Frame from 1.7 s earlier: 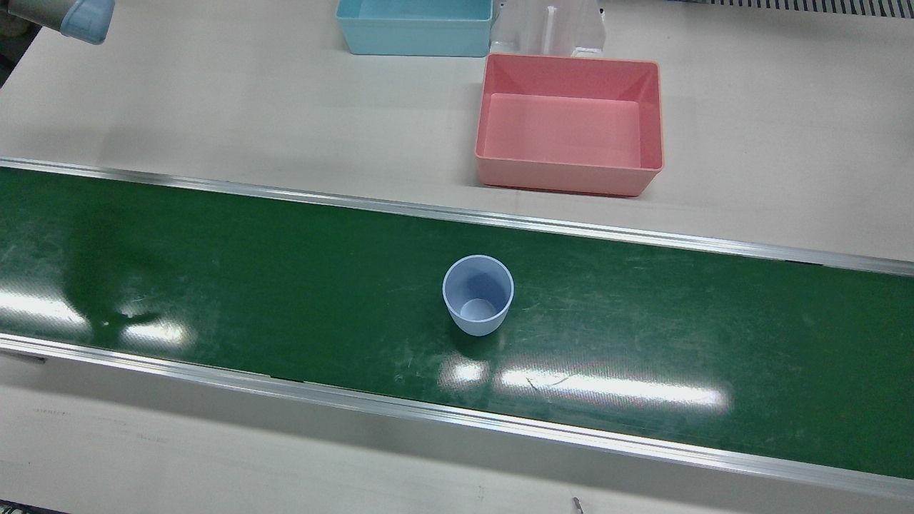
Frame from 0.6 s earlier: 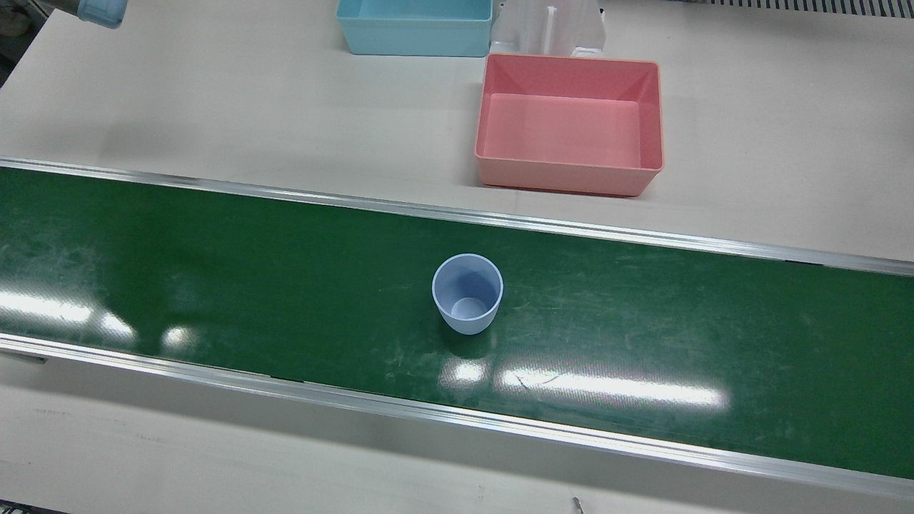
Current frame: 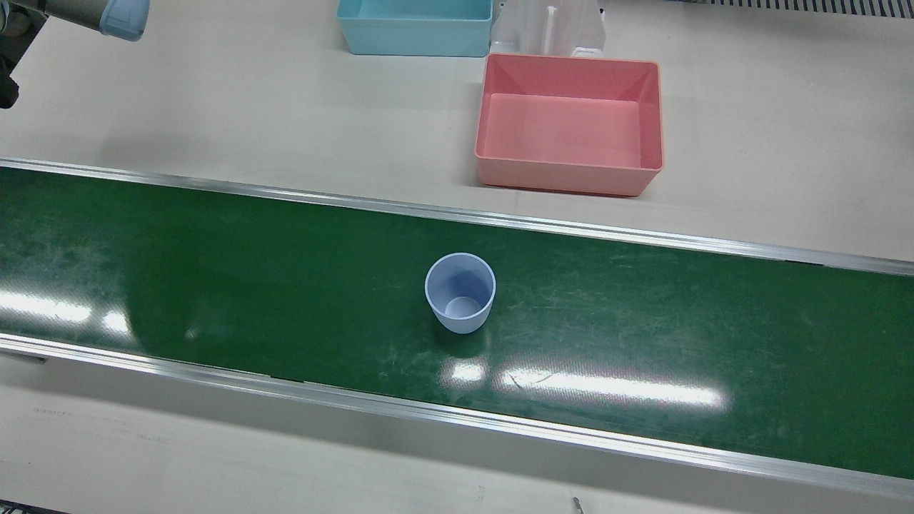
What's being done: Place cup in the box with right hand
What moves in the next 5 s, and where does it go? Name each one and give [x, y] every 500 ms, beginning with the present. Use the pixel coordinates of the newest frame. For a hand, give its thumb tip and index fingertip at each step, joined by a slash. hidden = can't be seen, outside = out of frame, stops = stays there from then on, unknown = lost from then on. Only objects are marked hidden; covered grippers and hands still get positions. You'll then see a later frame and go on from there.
blue plastic cup: [460, 293] [456, 292] [452, 291] [446, 290] [440, 289] [435, 288] [430, 288] [424, 288] [419, 287] [413, 286] [407, 286]
white and black robot hand: outside outside [154, 190]/[139, 261] [302, 211]/[283, 282] [324, 219]/[303, 309] [342, 227]/[319, 336] [348, 225]/[325, 339] [353, 221]/[328, 338] [358, 218]/[332, 337] [368, 215]/[346, 327] [378, 213]/[362, 314]

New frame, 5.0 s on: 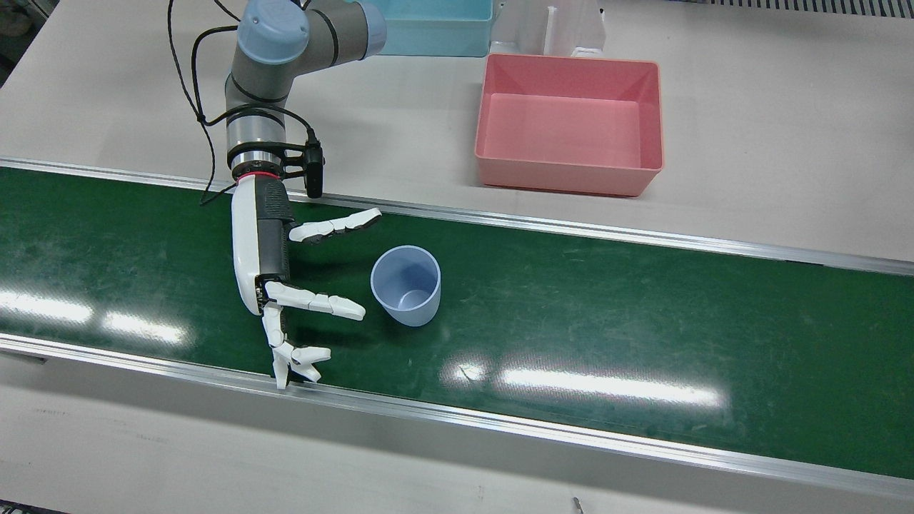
blue plastic cup: [407, 286] [402, 285] [396, 284] [390, 283] [386, 282] [382, 281] [378, 281] [374, 281] [369, 281] [364, 280] [360, 279]
white and black robot hand: [378, 213]/[363, 314] [372, 214]/[356, 320] [368, 216]/[350, 325] [367, 223]/[347, 327] [372, 224]/[351, 328] [375, 224]/[354, 329] [377, 225]/[356, 331] [379, 226]/[358, 333] stops

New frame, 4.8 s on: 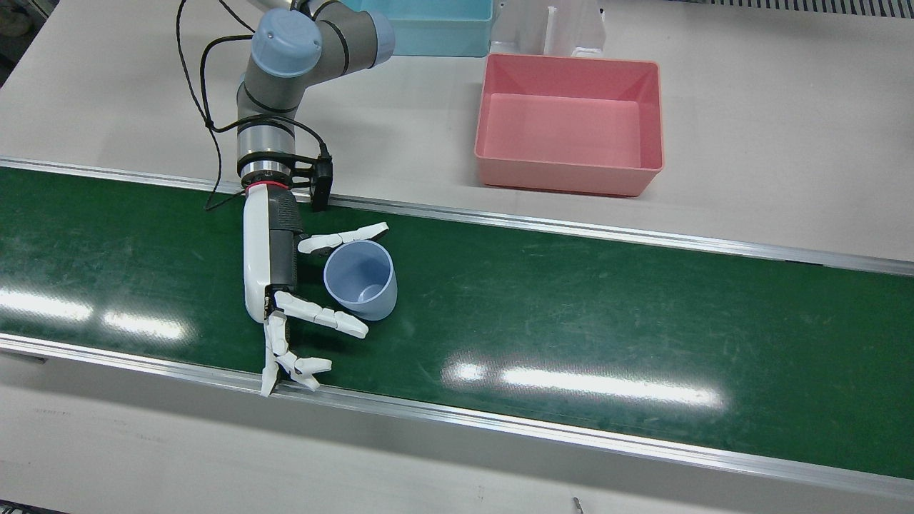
blue plastic cup: [361, 280] [358, 279] [355, 278] [352, 270] [349, 254] [369, 224] [435, 167] [500, 111] [519, 87] [538, 67] [553, 79]
white and black robot hand: [386, 227]/[366, 333] [386, 231]/[364, 329] [386, 235]/[362, 326] [377, 234]/[360, 313] [357, 226]/[356, 288] [366, 203]/[379, 250] [431, 151]/[453, 188] [496, 98]/[526, 125] [515, 78]/[546, 99] [534, 62]/[565, 79] [548, 72]/[578, 91]

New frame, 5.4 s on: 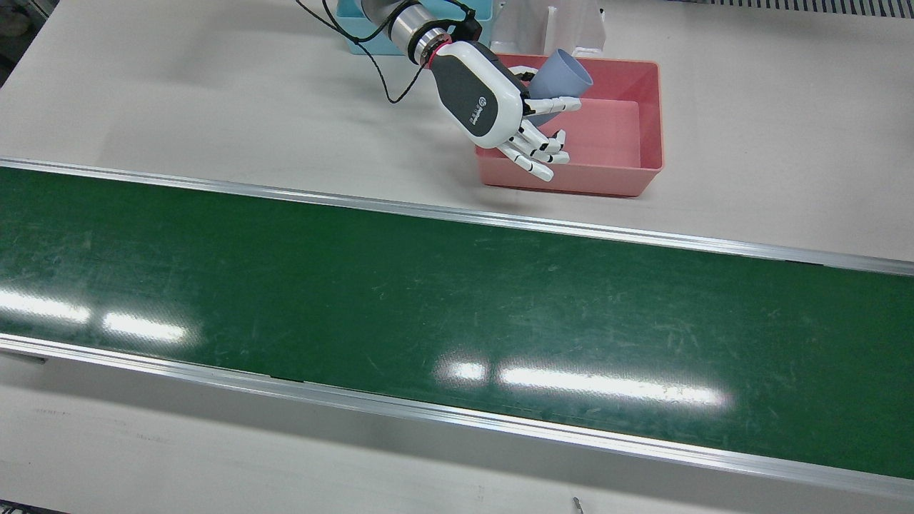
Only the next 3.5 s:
blue plastic cup: [558, 86] [573, 94] [587, 102] [602, 116] [611, 131] [606, 128] [601, 126] [598, 124]
white and black robot hand: [548, 74]/[580, 103] [548, 61]/[574, 100] [548, 48]/[568, 97] [522, 72]/[540, 107] [478, 126]/[500, 126] outside outside outside

